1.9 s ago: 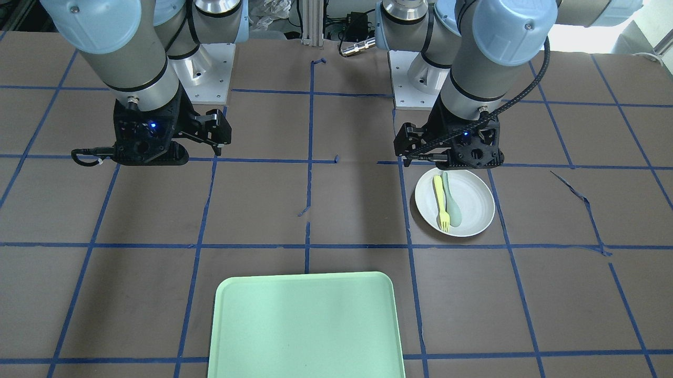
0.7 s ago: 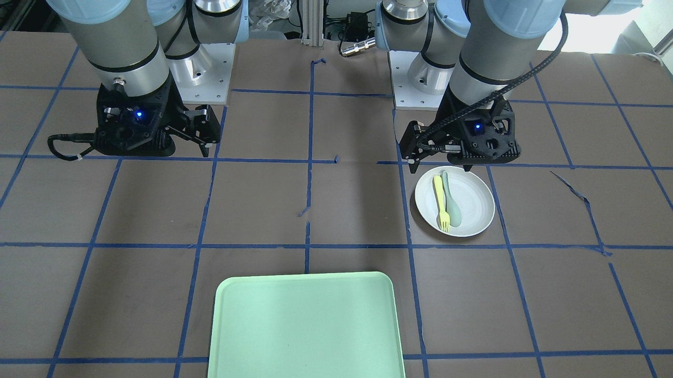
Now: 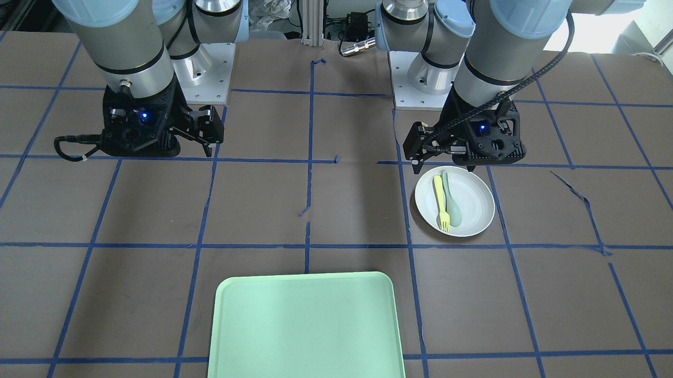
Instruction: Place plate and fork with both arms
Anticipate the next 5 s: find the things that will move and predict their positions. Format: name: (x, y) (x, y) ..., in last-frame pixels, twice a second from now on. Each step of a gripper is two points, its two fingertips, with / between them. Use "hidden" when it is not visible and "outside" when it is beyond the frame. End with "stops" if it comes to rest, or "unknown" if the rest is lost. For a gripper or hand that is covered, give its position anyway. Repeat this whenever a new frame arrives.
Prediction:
white round plate: (454, 202) (454, 202) (454, 202) (454, 202) (454, 202) (454, 202) (454, 202) (455, 204) (455, 211) (456, 218) (410, 256)
yellow plastic fork: (441, 203) (441, 203) (441, 203) (441, 203) (441, 203) (441, 203) (441, 203) (441, 206) (442, 213) (443, 221) (398, 260)
pale green spoon: (450, 200) (450, 200) (450, 200) (450, 200) (450, 200) (450, 200) (450, 200) (451, 202) (453, 209) (455, 216) (411, 253)
robot's left gripper: (466, 169)/(417, 172) (463, 158)/(416, 161) (460, 156)/(414, 159) (493, 167)/(451, 172) (523, 185)/(487, 187) (509, 193)/(479, 192) (496, 195)/(474, 192) (491, 195)/(487, 195) (489, 200)/(488, 199) (494, 210)/(493, 209) (448, 259)/(447, 259)
robot's right gripper: (208, 153)/(153, 153) (208, 158)/(154, 158) (220, 156)/(167, 159) (222, 170)/(170, 173) (225, 180)/(173, 182) (226, 183)/(175, 186) stops

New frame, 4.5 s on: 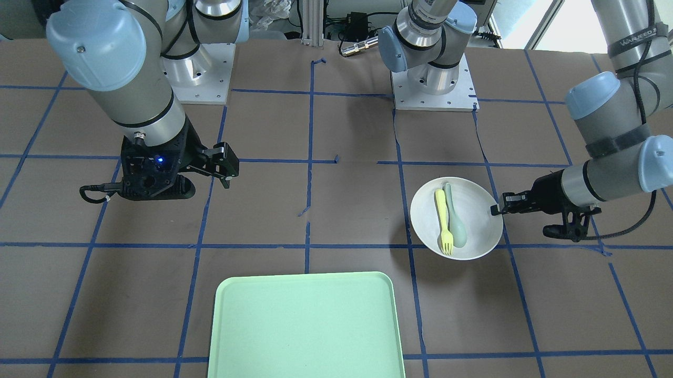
white round plate: (456, 218) (407, 259) (358, 299) (317, 328) (304, 327) (294, 327) stops
yellow plastic fork: (443, 222) (395, 262) (347, 303) (308, 333) (295, 331) (286, 330) stops
pale green spoon: (455, 216) (408, 256) (360, 296) (322, 325) (309, 323) (300, 321) stops
robot's left gripper: (492, 212)/(491, 212) (444, 263)/(442, 263) (391, 306)/(389, 306) (363, 319)/(361, 319) (348, 317)/(346, 317) (342, 318)/(340, 318) (344, 319)/(339, 319) (385, 308)/(348, 308) (452, 273)/(409, 272) (466, 257)/(424, 255) (464, 253)/(421, 252)
robot's right gripper: (226, 184)/(175, 187) (225, 186)/(174, 188) (225, 185)/(175, 187) (228, 185)/(177, 187) (229, 185)/(178, 187) (228, 185)/(178, 187) (228, 185)/(178, 187) (232, 228)/(181, 232) (261, 297)/(216, 302) (281, 322)/(252, 325) (291, 321)/(266, 323)

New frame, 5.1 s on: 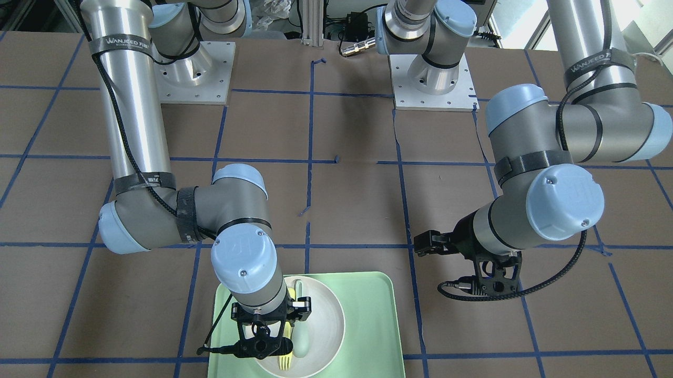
white round plate: (294, 327) (294, 327) (294, 327) (294, 327) (294, 327) (294, 327) (294, 327) (294, 327) (296, 333) (299, 339) (301, 340)
yellow plastic fork: (286, 330) (286, 330) (286, 330) (283, 331) (280, 333) (272, 336) (253, 342) (243, 340) (237, 338) stops
pale green spoon: (300, 321) (301, 321) (302, 321) (302, 321) (302, 321) (302, 321) (302, 321) (301, 322) (287, 330) (277, 338) (280, 338)
robot's right gripper: (292, 321)/(267, 323) (293, 320)/(269, 321) (294, 319)/(270, 320) (292, 320)/(273, 320) (286, 321)/(278, 321) (279, 321)/(271, 322) (245, 330)/(237, 330) (243, 328)/(235, 329) (244, 325)/(234, 326) (252, 325)/(221, 326) (253, 316)/(206, 318)

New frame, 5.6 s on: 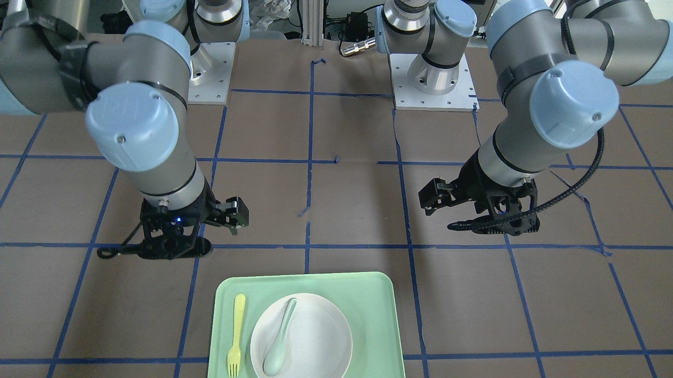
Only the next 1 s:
robot's left gripper: (474, 209)/(428, 211) (460, 183)/(414, 188) (462, 165)/(417, 169)
robot's right gripper: (234, 231)/(183, 234) (219, 167)/(165, 170) (225, 155)/(171, 158)

